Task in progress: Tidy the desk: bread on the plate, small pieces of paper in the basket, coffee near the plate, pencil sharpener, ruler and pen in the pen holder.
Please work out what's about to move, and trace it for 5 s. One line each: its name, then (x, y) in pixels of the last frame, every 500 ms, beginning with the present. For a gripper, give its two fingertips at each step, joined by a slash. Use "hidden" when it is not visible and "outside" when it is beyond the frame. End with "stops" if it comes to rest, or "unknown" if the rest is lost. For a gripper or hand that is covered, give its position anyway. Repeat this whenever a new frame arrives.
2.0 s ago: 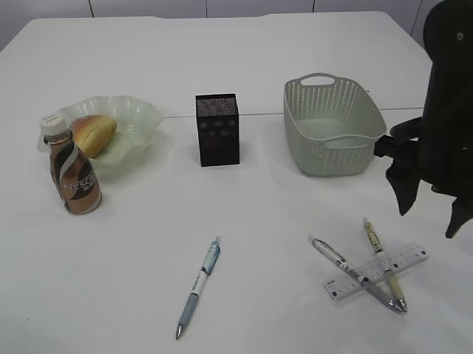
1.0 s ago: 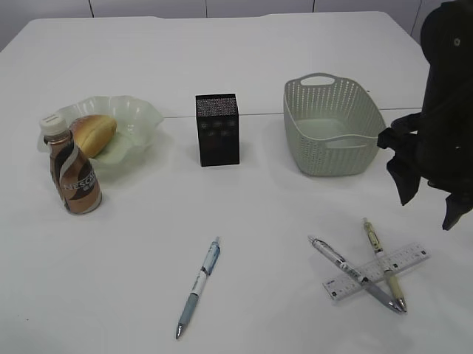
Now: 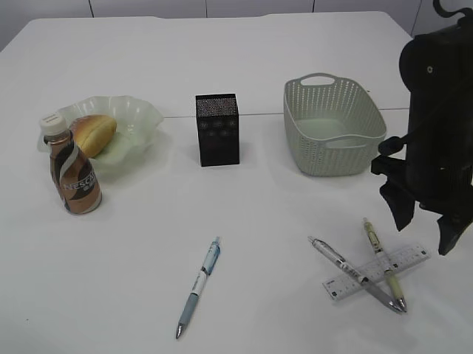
robot's right gripper: (406, 229)/(444, 250) (399, 236)/(431, 254) (416, 232)/(444, 248) (416, 219)/(441, 236) (438, 225)/(467, 240) (439, 225)/(468, 240) (415, 229)/(449, 252) (400, 231)/(428, 251) (402, 233)/(428, 253) (398, 247)/(424, 266) (393, 245)/(418, 264)

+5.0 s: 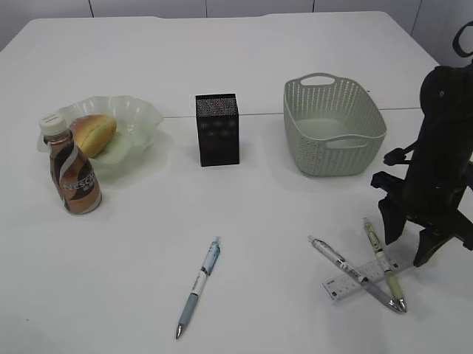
clear plastic ruler: (376, 272) (376, 272) (376, 273) (376, 275) (375, 274) (367, 265) (391, 260) (395, 255) (356, 267) (325, 145) (272, 92)
robot's right gripper: (392, 245)/(418, 264) (393, 247)/(419, 265) (393, 252)/(415, 269) (391, 257)/(413, 272) (392, 258)/(411, 271) (376, 244)/(395, 255) (383, 237)/(404, 244) (368, 226)/(388, 226) (317, 233)/(336, 226) (297, 107)/(316, 100) (249, 38)/(268, 34)

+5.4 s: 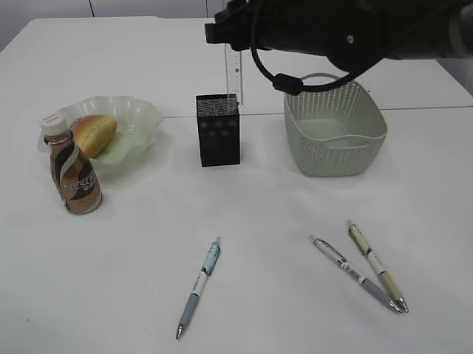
clear plastic ruler: (234, 55) (229, 59) (224, 64) (219, 72) (215, 90) (212, 109) (211, 116) stops
robot's right gripper: (224, 24)/(242, 20) (203, 26)/(220, 22) (213, 32)/(229, 29) (214, 45)/(229, 41) (208, 49)/(233, 43) (242, 37)/(267, 34) (316, 116)/(339, 111) (329, 176)/(351, 169) (361, 253)/(382, 243) (358, 232)/(380, 227) (357, 248)/(377, 243)

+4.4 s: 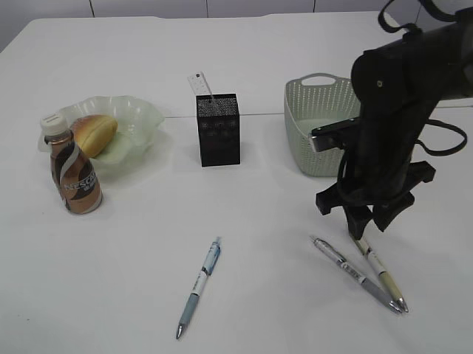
beige pen: (377, 266) (377, 266) (377, 266) (377, 266) (377, 266) (377, 266) (377, 259) (370, 212) (363, 164) (306, 104) (245, 42)
robot's right gripper: (356, 235)/(377, 228) (355, 244)/(376, 239) (360, 255)/(379, 249) (362, 262)/(382, 256) (369, 267)/(384, 262) (369, 269)/(385, 264) (374, 267)/(379, 265) (377, 261)/(382, 259) (362, 172)/(367, 170) (297, 78)/(302, 76) (243, 21)/(247, 20)

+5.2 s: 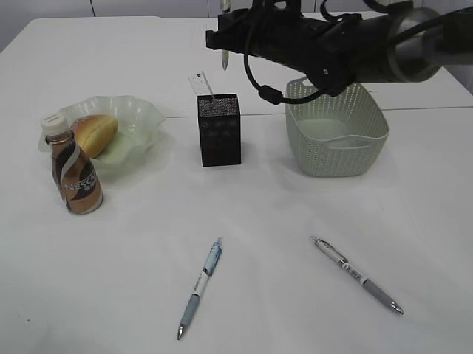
beige pen: (225, 23) (228, 57) (230, 90) (231, 117) stops
robot's right gripper: (229, 22)/(233, 21) (221, 59)/(224, 58) (214, 68)/(230, 65) (242, 61)/(262, 57) (291, 122)/(306, 118) (294, 166)/(308, 159) (344, 233)/(357, 222) (347, 260)/(358, 250) (342, 266)/(352, 257) (342, 273)/(352, 264) (343, 271)/(353, 262)

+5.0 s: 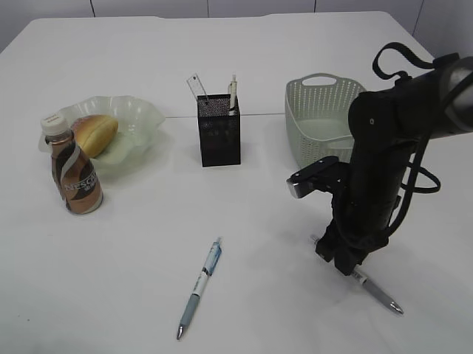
grey pen: (356, 274) (356, 274) (356, 274) (356, 274) (356, 274) (356, 275) (356, 275) (342, 210) (309, 118) (253, 53) (224, 51)
robot's left gripper: outside outside outside outside outside outside outside outside outside/(7, 213) outside/(23, 190) outside/(20, 186)
robot's right gripper: (343, 271)/(353, 262) (343, 271)/(353, 262) (344, 274)/(354, 266) (344, 279)/(355, 271) (344, 279)/(355, 271) (343, 278)/(354, 271) (348, 272)/(352, 270) (338, 208)/(342, 207) (309, 123)/(314, 122) (254, 41)/(258, 40) (221, 35)/(225, 34)

